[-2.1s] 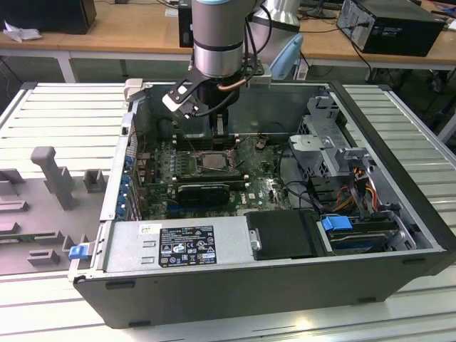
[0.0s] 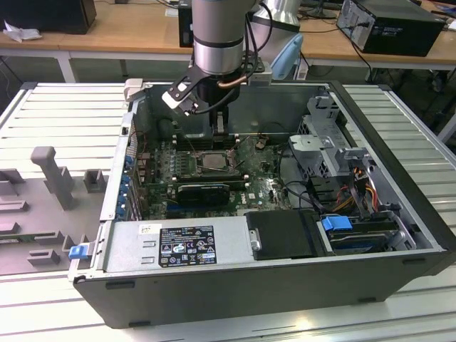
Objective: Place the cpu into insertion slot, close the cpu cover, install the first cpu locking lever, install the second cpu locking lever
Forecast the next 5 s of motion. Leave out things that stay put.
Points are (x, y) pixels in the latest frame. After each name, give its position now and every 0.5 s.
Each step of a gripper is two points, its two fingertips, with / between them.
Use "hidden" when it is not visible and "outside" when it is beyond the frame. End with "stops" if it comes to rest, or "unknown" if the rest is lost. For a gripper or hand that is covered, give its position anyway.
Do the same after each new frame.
gripper: (218, 156)/(218, 156) (218, 154)/(218, 154) (218, 154)/(218, 153) (218, 153)/(218, 153) (218, 152)/(218, 152) (218, 151)/(218, 151) (218, 150)/(218, 150) (218, 150)/(218, 150) (218, 149)/(218, 149) (218, 149)/(218, 149) (225, 147)/(225, 147)

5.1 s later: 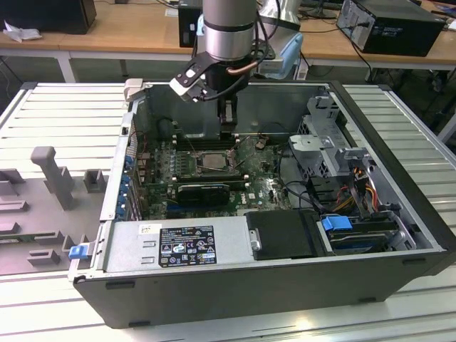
gripper: (227, 147)/(227, 147) (237, 147)/(237, 147) (240, 147)/(240, 147) (242, 147)/(242, 147) (243, 147)/(243, 147) (244, 147)/(244, 147) (246, 147)/(246, 147) (252, 147)/(252, 147) (262, 149)/(262, 149) (262, 153)/(262, 153) (254, 154)/(254, 154)

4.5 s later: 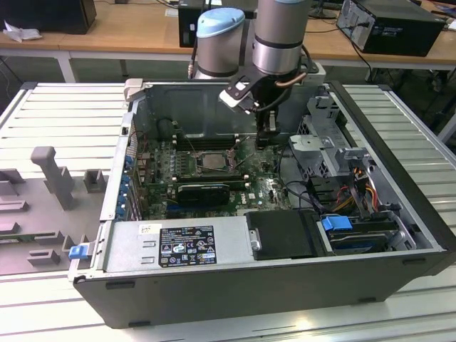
metal CPU cover: (242, 152) (235, 150) (228, 151) (218, 159) stops
gripper: (262, 153)/(262, 153) (254, 154)/(254, 154) (245, 154)/(245, 154) (233, 156)/(233, 156) (228, 161)/(228, 161) (220, 162)/(220, 161) (219, 161)/(219, 161) (217, 161)/(217, 161) (217, 160)/(217, 159) (217, 154)/(217, 154) (217, 153)/(217, 153)

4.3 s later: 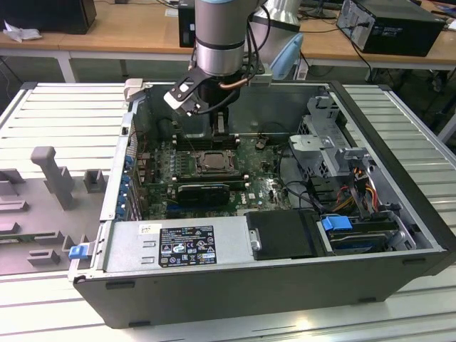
gripper: (217, 156)/(217, 156) (217, 153)/(217, 153) (217, 152)/(217, 152) (218, 149)/(218, 149) (218, 145)/(218, 145) stops

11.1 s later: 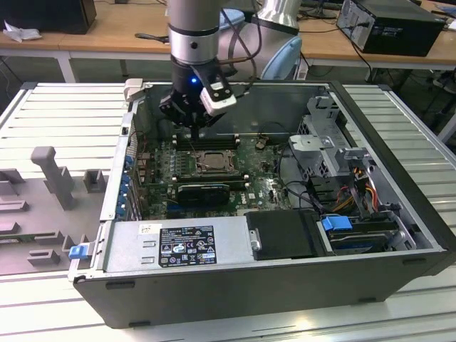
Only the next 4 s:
metal CPU locking lever: (188, 140) (188, 140) (188, 140) (190, 140) (193, 140) (197, 141) (201, 143) (206, 144) (210, 145)
gripper: (193, 149)/(193, 149) (180, 150)/(180, 150) (176, 147)/(176, 147) (176, 143)/(176, 143) (187, 143)/(186, 143) (199, 143)/(199, 143) (204, 142)/(204, 142) (208, 147)/(208, 147) (210, 148)/(210, 148)

